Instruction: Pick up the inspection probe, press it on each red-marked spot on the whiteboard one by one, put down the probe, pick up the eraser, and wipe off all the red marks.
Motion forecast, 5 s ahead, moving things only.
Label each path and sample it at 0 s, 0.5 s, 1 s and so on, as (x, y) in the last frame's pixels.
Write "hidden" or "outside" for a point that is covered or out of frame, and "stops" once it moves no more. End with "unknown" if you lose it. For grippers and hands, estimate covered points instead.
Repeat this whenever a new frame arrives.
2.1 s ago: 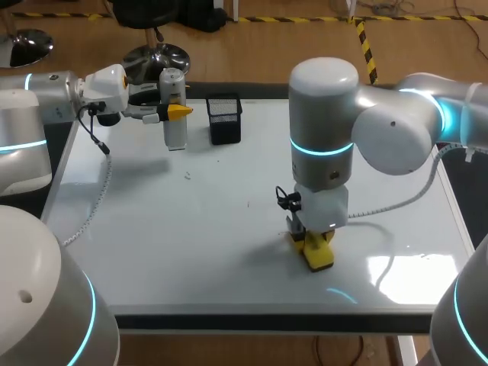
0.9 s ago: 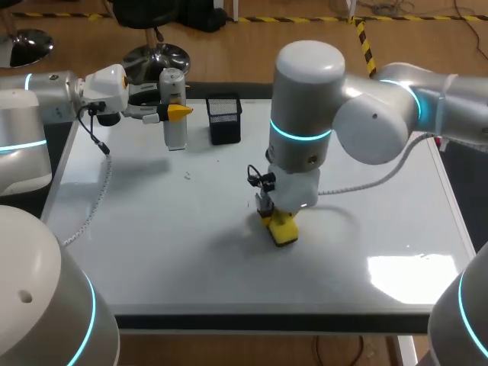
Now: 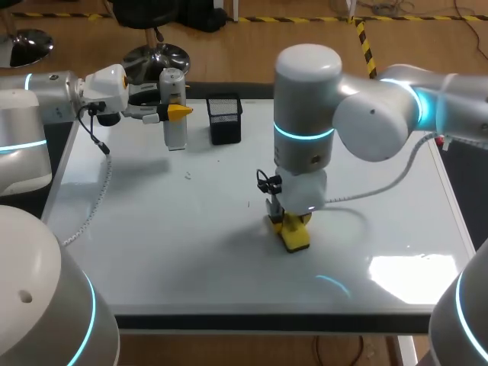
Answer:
white inspection probe: (174, 109) (174, 109) (174, 109) (174, 109) (174, 109) (174, 109) (174, 109) (174, 109) (175, 98) (176, 87) (191, 56)
yellow whiteboard eraser: (291, 228) (307, 230) (315, 218) (324, 206) (337, 185) (351, 159) (368, 154) (375, 152) stops
robot's left gripper: (184, 97) (184, 97) (184, 97) (184, 97) (184, 97) (184, 97) (184, 97) (184, 97) (184, 95) (187, 75) (202, 46)
robot's right gripper: (291, 228) (306, 231) (311, 230) (322, 211) (337, 187) (351, 162) (368, 156) (376, 153) stops

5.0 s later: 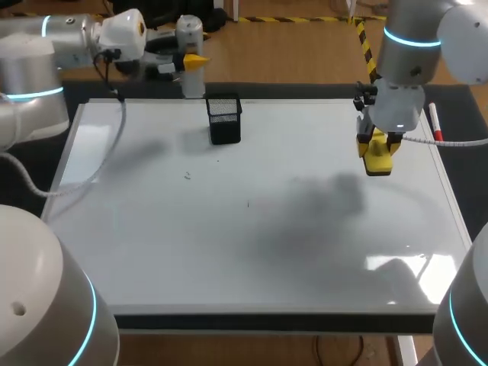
white inspection probe: (191, 56) (212, 59) (217, 64) (221, 72) (221, 83) (222, 91) (224, 97) (224, 99) stops
robot's left gripper: (202, 46) (222, 49) (227, 54) (232, 62) (232, 73) (232, 81) (234, 87) (234, 87) (234, 87) (235, 85) (231, 80)

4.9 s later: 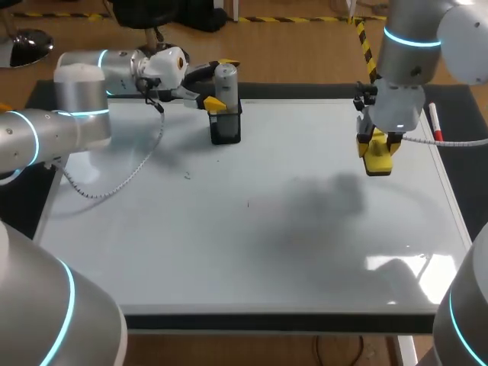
yellow whiteboard eraser: (375, 152) (375, 152) (375, 152) (375, 152) (372, 150) (365, 144) (356, 136) (335, 123) (319, 117) (310, 123) (309, 125)
robot's left gripper: (233, 81) (218, 72) (199, 76) (182, 83) (176, 88) stops
robot's right gripper: (376, 153) (376, 153) (376, 153) (376, 153) (376, 153) (374, 154) (356, 137) (336, 124) (320, 119) (310, 123) (309, 128)

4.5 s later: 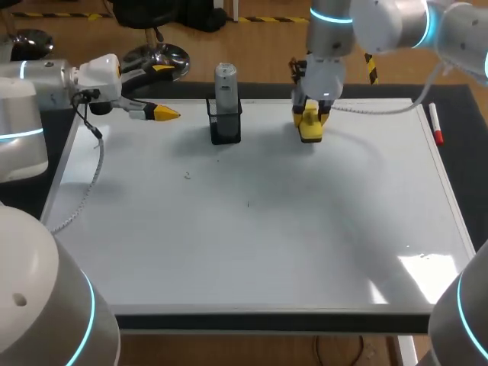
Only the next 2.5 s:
robot's right gripper: (310, 123) (309, 128) (310, 131) (310, 129) (316, 122) (337, 109)

